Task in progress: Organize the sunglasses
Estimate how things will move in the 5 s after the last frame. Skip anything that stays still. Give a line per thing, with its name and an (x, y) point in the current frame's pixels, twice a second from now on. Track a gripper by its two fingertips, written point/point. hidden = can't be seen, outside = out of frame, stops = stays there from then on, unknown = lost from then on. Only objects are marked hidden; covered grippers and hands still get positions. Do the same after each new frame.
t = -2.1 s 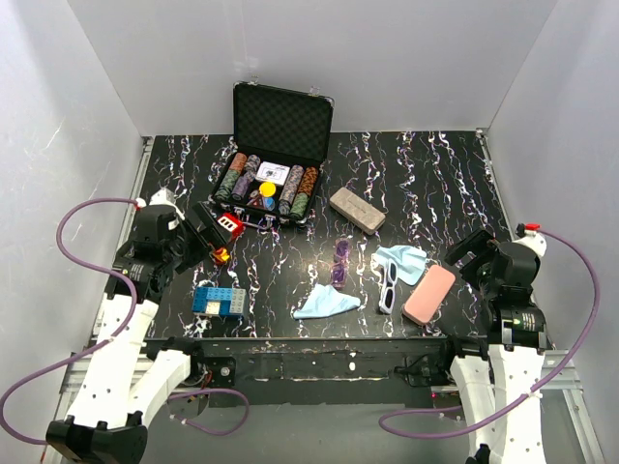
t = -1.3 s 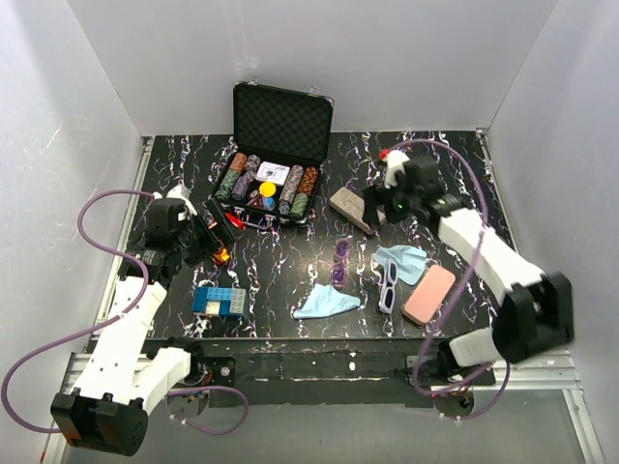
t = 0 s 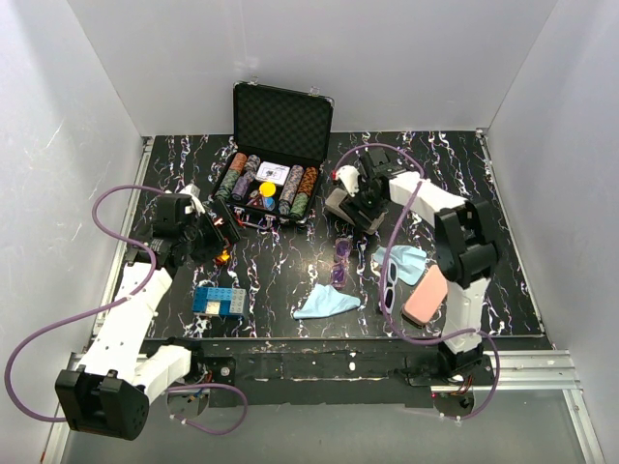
tan glasses case with green lining: (354, 211) (325, 229) (296, 247) (295, 238) (298, 192) (340, 203) (339, 199) (339, 197) (340, 200) (346, 214) (336, 241)
robot's left gripper: (223, 252)/(251, 235) (272, 231)/(287, 221) (293, 261)/(307, 254) (293, 250)/(299, 247) (286, 202)/(297, 205) (328, 215)/(340, 223) (329, 212)/(341, 220) (326, 212)/(339, 220) (326, 211)/(362, 237) (309, 240)/(342, 260) (306, 232)/(332, 237)
robot's right gripper: (358, 228)/(370, 212) (321, 249)/(320, 221) (317, 261)/(314, 233) (315, 256)/(317, 224) (340, 199)/(365, 200) (338, 198)/(350, 214) (341, 194)/(347, 210) (339, 193)/(344, 208) (341, 190)/(347, 205) (345, 207)/(356, 211) (338, 236)/(345, 229)

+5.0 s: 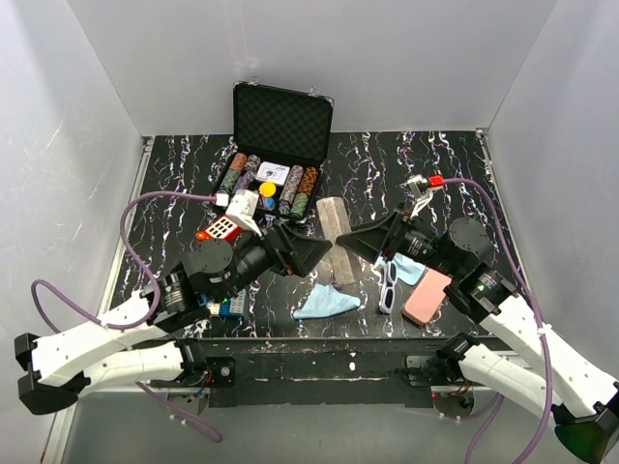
tan glasses case with green lining: (337, 242) (335, 238) (334, 237) (331, 238) (319, 249) (315, 255) (322, 259) (322, 258) (323, 259) (324, 261) (337, 266)
robot's left gripper: (303, 235)/(330, 240) (333, 223)/(341, 227) (330, 230)/(332, 242) (333, 232)/(336, 240) (323, 244)/(324, 255) (311, 251)/(317, 258) (321, 254)/(325, 264) (322, 254)/(326, 265) (324, 254)/(327, 266) (321, 253)/(326, 265) (285, 250)/(303, 252)
robot's right gripper: (338, 236)/(346, 229) (338, 231)/(339, 225) (339, 230)/(337, 223) (336, 228)/(334, 222) (336, 239)/(331, 234) (342, 232)/(342, 218) (323, 251)/(327, 235) (320, 248)/(324, 232) (320, 254)/(323, 238) (321, 254)/(323, 242) (336, 261)/(335, 244)

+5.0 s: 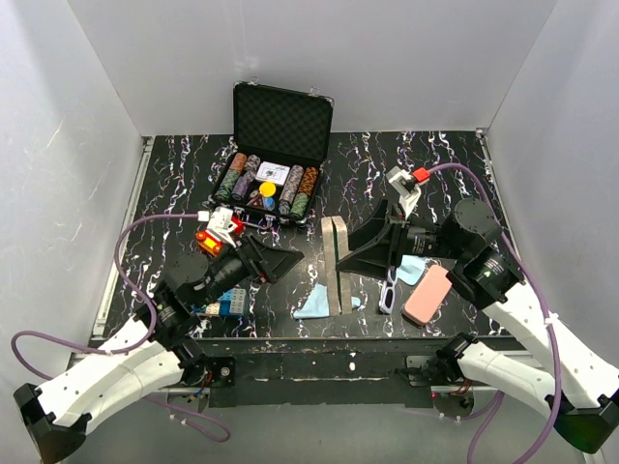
tan glasses case with green lining: (337, 266) (330, 250) (330, 249) (329, 247) (330, 243) (323, 252) (318, 258) (319, 255) (308, 254) (297, 257) (293, 260)
robot's left gripper: (285, 250)/(303, 252) (312, 250)/(324, 264) (318, 247)/(335, 255) (305, 247)/(322, 253) (300, 244)/(321, 245) (288, 247)/(312, 241) (294, 249)/(308, 247) (307, 251)/(309, 251) (276, 260)/(279, 258) (274, 261)/(277, 260) (266, 272)/(292, 254)
robot's right gripper: (336, 261)/(335, 244) (326, 242)/(336, 234) (327, 239)/(338, 233) (328, 241)/(338, 233) (330, 235)/(339, 229) (328, 245)/(336, 240) (324, 250)/(330, 245) (325, 251)/(334, 247) (331, 244)/(350, 237) (312, 262)/(332, 250) (316, 256)/(319, 254)

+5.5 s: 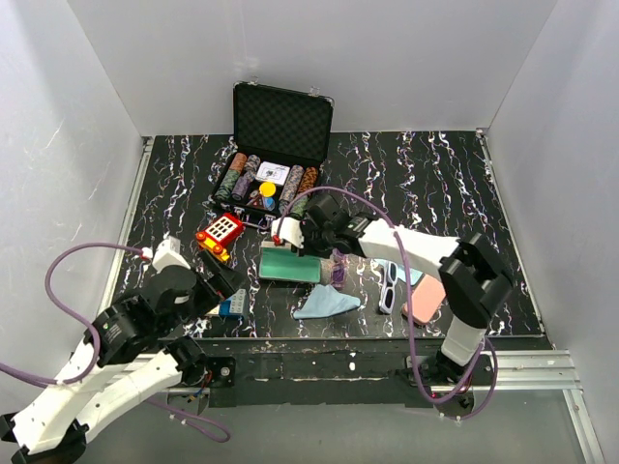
robot's left gripper: (218, 293)/(245, 274) (215, 298)/(244, 279) (230, 296)/(260, 279) (274, 306)/(299, 293) (291, 312)/(302, 306) (295, 314)/(296, 314) (289, 317)/(290, 317) stops
robot's right gripper: (307, 251)/(307, 247) (295, 245)/(295, 237) (294, 248)/(295, 223) (323, 256)/(345, 237) (350, 256)/(376, 246) (341, 275)/(364, 263) (311, 288)/(326, 276) (303, 292)/(312, 281) (303, 295)/(313, 284) (304, 300)/(314, 290) (306, 301)/(315, 292)

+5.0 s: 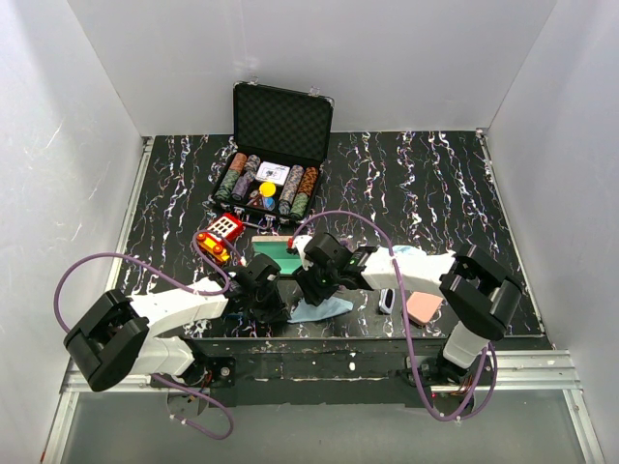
robot's right gripper: (306, 301)/(315, 292) (308, 305)/(316, 297) (311, 304)/(318, 297) (311, 306)/(316, 300) (314, 300)/(320, 294) (311, 300)/(313, 298) (313, 300)/(314, 299) (310, 305)/(315, 300) (311, 306)/(318, 299) (315, 312)/(321, 305) (313, 302)/(321, 295)

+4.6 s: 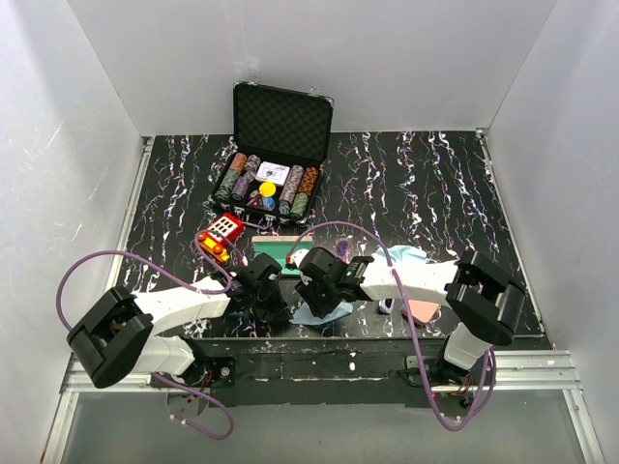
light blue cleaning cloth: (320, 310) (320, 310) (320, 309) (316, 306) (308, 296) (306, 292) (309, 292) (309, 307) stops
robot's left gripper: (290, 317)/(291, 316) (290, 317)/(291, 316) (290, 317)/(291, 316) (287, 315)/(288, 314) (288, 287)/(289, 287) (279, 280)/(280, 280) (284, 273)/(285, 273) (286, 301)/(287, 301) stops
robot's right gripper: (313, 314)/(319, 307) (315, 297)/(323, 290) (318, 297)/(323, 293) (321, 292)/(321, 292) (320, 287)/(320, 287) (324, 286)/(324, 286) (324, 279)/(324, 279) (330, 307)/(330, 307) (329, 303)/(329, 303) stops

